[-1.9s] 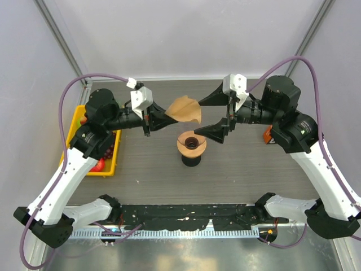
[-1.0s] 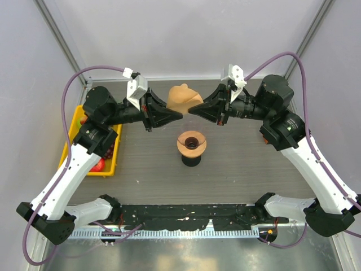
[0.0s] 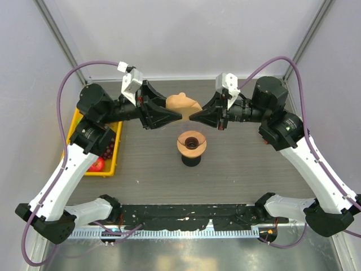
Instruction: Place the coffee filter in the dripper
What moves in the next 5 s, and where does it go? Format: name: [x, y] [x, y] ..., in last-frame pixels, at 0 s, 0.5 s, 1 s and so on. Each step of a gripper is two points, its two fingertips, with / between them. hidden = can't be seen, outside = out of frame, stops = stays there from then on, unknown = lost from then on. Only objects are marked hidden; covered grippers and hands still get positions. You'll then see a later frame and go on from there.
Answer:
brown paper coffee filter: [183, 107] [183, 110] [182, 105] [183, 111] [183, 114] [184, 113] [183, 115] [183, 129] [183, 133] [182, 134] [185, 142]
robot's left gripper: [181, 107]/[182, 115] [181, 103]/[182, 111] [183, 116]/[183, 118] [181, 121]/[181, 121] [179, 121]/[179, 121] [180, 121]/[180, 121] [179, 115]/[181, 134] [175, 116]/[177, 140] [182, 121]/[182, 141] [184, 120]/[185, 143] [175, 124]/[175, 151]
robot's right gripper: [190, 117]/[190, 117] [190, 118]/[190, 118] [190, 116]/[190, 116] [193, 119]/[196, 102] [197, 112]/[201, 98] [194, 112]/[197, 101] [193, 111]/[193, 111] [195, 121]/[195, 121] [189, 124]/[189, 124] [188, 121]/[188, 121] [191, 126]/[191, 126]

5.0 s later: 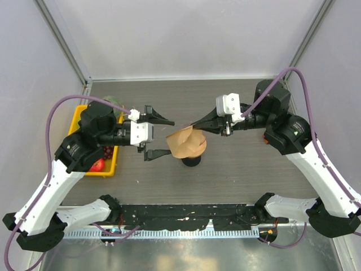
brown paper coffee filter: [185, 142] [186, 137] [181, 133] [181, 137] [182, 133] [184, 127] [187, 137] [185, 144] [186, 146] [186, 149] [186, 143]
robot's left gripper: [175, 124]/[175, 151] [182, 126]/[181, 144] [177, 124]/[179, 148] [172, 127]/[173, 143] [175, 134]/[175, 135] [175, 126]/[176, 129] [162, 118]/[166, 144] [178, 129]/[176, 154] [179, 135]/[178, 147] [178, 131]/[175, 158] [183, 138]/[181, 151]
robot's right gripper: [191, 126]/[190, 126] [187, 129]/[187, 129] [188, 123]/[188, 122] [190, 124]/[190, 124] [190, 126]/[190, 124] [186, 122]/[186, 118] [192, 121]/[192, 121] [187, 132]/[187, 132] [187, 133]/[187, 133] [187, 134]/[187, 134] [184, 134]/[184, 133]

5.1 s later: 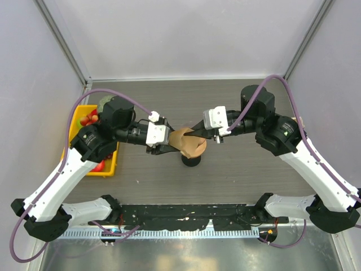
brown paper coffee filter: [186, 142] [186, 144] [187, 137] [184, 126] [181, 111] [180, 102] [181, 100] [179, 97] [179, 89] [179, 81] [179, 76]
robot's left gripper: [183, 138]/[181, 150] [183, 136]/[181, 151] [182, 137]/[181, 144] [179, 133]/[179, 134] [179, 119]/[179, 119] [175, 110]/[175, 110] [178, 109]/[178, 109] [177, 103]/[178, 111] [176, 105]/[176, 105] [171, 80]/[171, 80] [174, 73]/[174, 73]
robot's right gripper: [184, 133]/[184, 133] [184, 133]/[184, 133] [185, 133]/[185, 132] [193, 126]/[195, 102] [196, 123]/[198, 99] [199, 129]/[199, 103] [186, 117]/[186, 105] [186, 113]/[186, 112] [187, 120]/[187, 108] [185, 109]/[188, 88] [177, 98]/[178, 84]

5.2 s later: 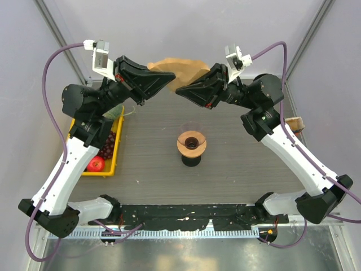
brown paper coffee filter: [179, 73] [184, 93] [186, 115] [185, 122] [183, 123] [182, 102] [182, 93] [181, 94] [181, 95] [181, 101] [181, 107]
robot's left gripper: [174, 73]/[174, 73] [159, 80]/[166, 98] [161, 96]/[166, 117] [172, 112]/[174, 127] [179, 121]/[179, 121] [177, 99]/[177, 99] [181, 101]/[181, 101] [180, 102]/[180, 102] [180, 103]/[181, 103] [180, 103]/[181, 103] [151, 86]/[157, 104]
robot's right gripper: [176, 90]/[176, 88] [186, 101]/[186, 101] [195, 123]/[195, 123] [196, 129]/[196, 128] [195, 133]/[193, 122] [193, 120]/[200, 93] [182, 112]/[189, 87] [185, 112]/[193, 85] [186, 108]/[191, 90] [187, 104]/[189, 97] [191, 108]/[191, 106]

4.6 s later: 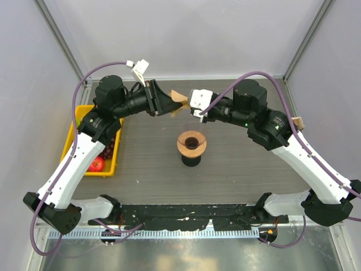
brown paper coffee filter: [180, 102] [182, 108] [183, 114] [184, 118] [186, 114] [185, 116] [185, 117] [186, 121] [184, 127] [182, 127] [179, 115]
robot's left gripper: [178, 103]/[182, 103] [148, 92]/[153, 114] [169, 106]/[171, 133] [178, 122]/[178, 128] [176, 123]/[176, 123] [174, 123]/[174, 123] [171, 128]/[171, 130] [157, 110]/[160, 127] [164, 110]/[167, 125] [174, 123]/[175, 128] [169, 107]/[169, 107]
robot's right gripper: [187, 104]/[189, 99] [191, 110]/[191, 109] [185, 121]/[185, 121] [185, 124]/[185, 124] [188, 134]/[187, 116] [189, 125]/[189, 125] [188, 128]/[188, 128] [194, 129]/[194, 128] [190, 133]/[190, 132] [189, 129]/[189, 128] [196, 130]/[200, 104]

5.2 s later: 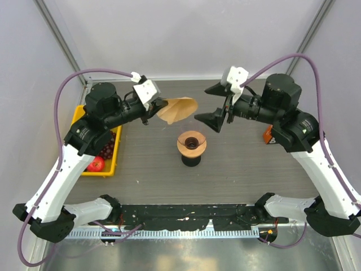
brown paper coffee filter: [177, 110] [184, 102] [189, 103] [191, 99] [189, 102] [181, 113] [181, 139] [190, 133] stops
robot's left gripper: [168, 102]/[168, 102] [177, 93]/[177, 93] [183, 93]/[183, 93] [174, 92]/[182, 97] [180, 92]/[181, 93] [174, 104]/[175, 104] [175, 129]/[175, 130] [182, 126]/[182, 126] [176, 120]/[187, 125] [157, 104]/[166, 108] [147, 102]/[157, 103]
robot's right gripper: [195, 116]/[205, 91] [184, 107]/[193, 86] [190, 93]/[195, 84] [196, 82]/[196, 82] [196, 82]/[196, 82] [184, 106]/[201, 83] [204, 105]/[221, 86] [209, 105]/[227, 90] [213, 112]/[230, 96] [197, 119]/[199, 115] [190, 133]/[190, 133]

